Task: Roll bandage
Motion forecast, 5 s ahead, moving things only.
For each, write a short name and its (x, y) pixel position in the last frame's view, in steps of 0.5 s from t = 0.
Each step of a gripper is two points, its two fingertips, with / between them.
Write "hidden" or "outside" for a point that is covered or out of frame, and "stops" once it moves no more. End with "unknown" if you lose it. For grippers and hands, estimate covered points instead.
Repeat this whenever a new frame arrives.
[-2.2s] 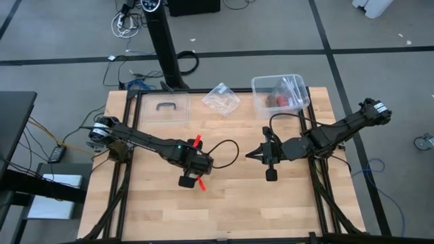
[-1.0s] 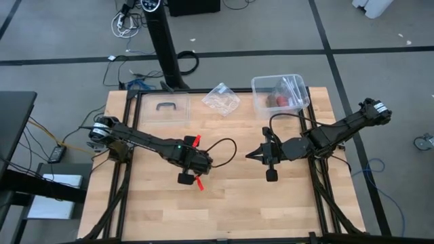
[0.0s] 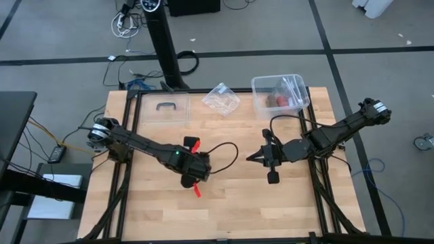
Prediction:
clear plastic zip bag: (221, 100) (221, 100) (221, 100) (221, 101) (220, 111) (222, 136) (227, 138) (233, 140) (236, 143) stops
robot's left gripper: (197, 158)/(197, 158) (218, 149)/(218, 149) (216, 160)/(216, 161) (213, 164)/(213, 165) (214, 163)/(214, 163) (194, 165)/(194, 166) (195, 165)/(195, 167) (201, 139)/(201, 148) (211, 133)/(210, 143) (213, 136)/(212, 143) (212, 142)/(212, 142)
robot's right gripper: (247, 159)/(247, 159) (240, 135)/(240, 134) (231, 119)/(233, 113) (226, 114)/(227, 109) (224, 124)/(224, 124) (232, 141)/(232, 140) (243, 138)/(243, 138) (254, 146)/(254, 146) (262, 152)/(262, 152) (261, 152)/(261, 152) (252, 140)/(253, 140)

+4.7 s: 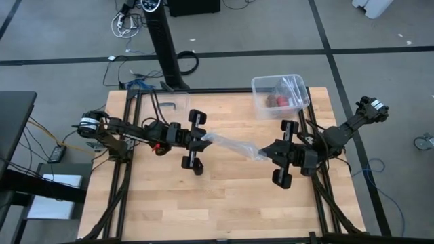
clear plastic zip bag: (235, 146) (236, 146) (237, 146) (232, 147) (227, 148) (227, 144) (225, 142) (226, 144) (227, 146) stops
robot's left gripper: (213, 139)/(212, 140) (218, 143)/(218, 143) (223, 145)/(223, 145) (214, 142)/(214, 142) (214, 144)/(214, 144) (215, 141)/(215, 141) (215, 143)/(215, 143) (222, 143)/(222, 143) stops
robot's right gripper: (260, 153)/(260, 153) (256, 131)/(257, 129) (256, 154)/(257, 148) (258, 155)/(260, 145) (247, 153)/(249, 143) (243, 146)/(243, 145) (234, 142)/(234, 142) (229, 140)/(229, 140) (233, 141)/(233, 141) (246, 144)/(247, 138) (239, 150)/(239, 149)

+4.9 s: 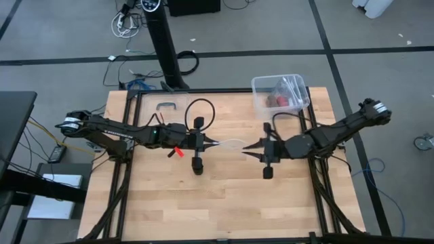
clear plastic zip bag: (231, 146) (229, 145) (228, 145) (226, 146) (225, 149) (227, 153) (228, 155) (229, 156) (231, 152) (228, 145) (224, 144)
robot's left gripper: (219, 143)/(219, 143) (218, 142)/(218, 142) (217, 142)/(217, 142) (217, 144)/(217, 144) (218, 146)/(218, 147) (221, 150)/(221, 150) (220, 153)/(220, 153) (225, 155)/(225, 155) (225, 149)/(225, 149) (222, 141)/(222, 141) (211, 141)/(211, 141)
robot's right gripper: (243, 151)/(243, 148) (231, 144)/(231, 144) (227, 137)/(227, 137) (222, 144)/(222, 142) (223, 150)/(222, 149) (221, 151)/(221, 151) (225, 150)/(225, 149) (231, 157)/(231, 150) (235, 153)/(235, 145) (233, 165)/(232, 156) (210, 173)/(208, 166)

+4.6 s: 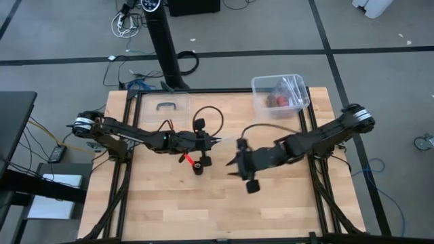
clear plastic zip bag: (228, 144) (223, 145) (219, 145) (217, 146) (217, 147) (215, 148) (216, 148) (221, 147) (224, 145) (222, 140) (217, 138)
robot's left gripper: (221, 140)/(221, 140) (208, 140)/(208, 141) (205, 143)/(205, 143) (206, 147)/(206, 147) (206, 146)/(206, 147) (208, 144)/(208, 144) (214, 144)/(214, 144) (218, 146)/(218, 146) (213, 141)/(213, 141) (213, 135)/(213, 135) (207, 134)/(207, 134)
robot's right gripper: (228, 172)/(227, 164) (209, 173)/(207, 166) (238, 162)/(238, 154) (239, 150)/(239, 143) (232, 147)/(232, 147) (222, 148)/(222, 147) (217, 148)/(217, 148) (221, 149)/(221, 148) (237, 156)/(236, 151) (216, 178)/(216, 169) (202, 170)/(204, 156)

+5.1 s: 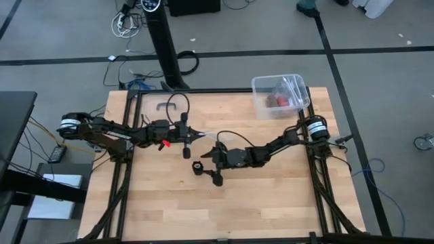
black rolled bandage: (198, 167) (198, 171) (197, 174) (208, 142) (212, 128) (212, 127) (213, 127) (214, 129) (214, 132) (218, 136) (224, 139)
robot's right gripper: (200, 171)/(201, 157) (197, 174)/(197, 163) (197, 173)/(197, 171) (215, 138)/(215, 136) (212, 132)/(212, 130) (213, 130)/(213, 128) (212, 129)/(213, 127) (214, 137)/(214, 135) (213, 134)/(213, 132) (217, 136)/(218, 134) (226, 138)/(226, 136)

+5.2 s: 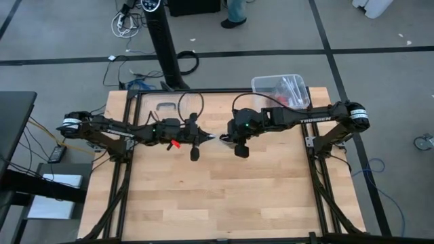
clear plastic zip bag: (224, 141) (229, 143) (231, 146) (231, 149) (228, 152) (231, 151) (231, 151) (233, 150) (231, 149) (233, 150) (232, 154)
black rolled bandage: (227, 140) (231, 143) (233, 148) (231, 151) (226, 155) (229, 155) (229, 156) (236, 152) (234, 153) (236, 154) (233, 156)
robot's left gripper: (215, 137)/(215, 137) (222, 142)/(222, 142) (222, 142)/(222, 142) (223, 144)/(223, 144) (222, 147)/(223, 147) (222, 147)/(222, 147) (219, 151)/(219, 151) (220, 150)/(220, 150) (223, 149)/(223, 149) (222, 153)/(222, 153) (219, 148)/(219, 148)
robot's right gripper: (227, 140)/(227, 138) (232, 146)/(232, 139) (236, 144)/(236, 138) (237, 146)/(237, 146) (233, 147)/(233, 147) (249, 145)/(249, 142) (249, 150)/(249, 142) (245, 145)/(245, 145) (240, 146)/(240, 146) (243, 147)/(243, 147) (248, 149)/(248, 149)

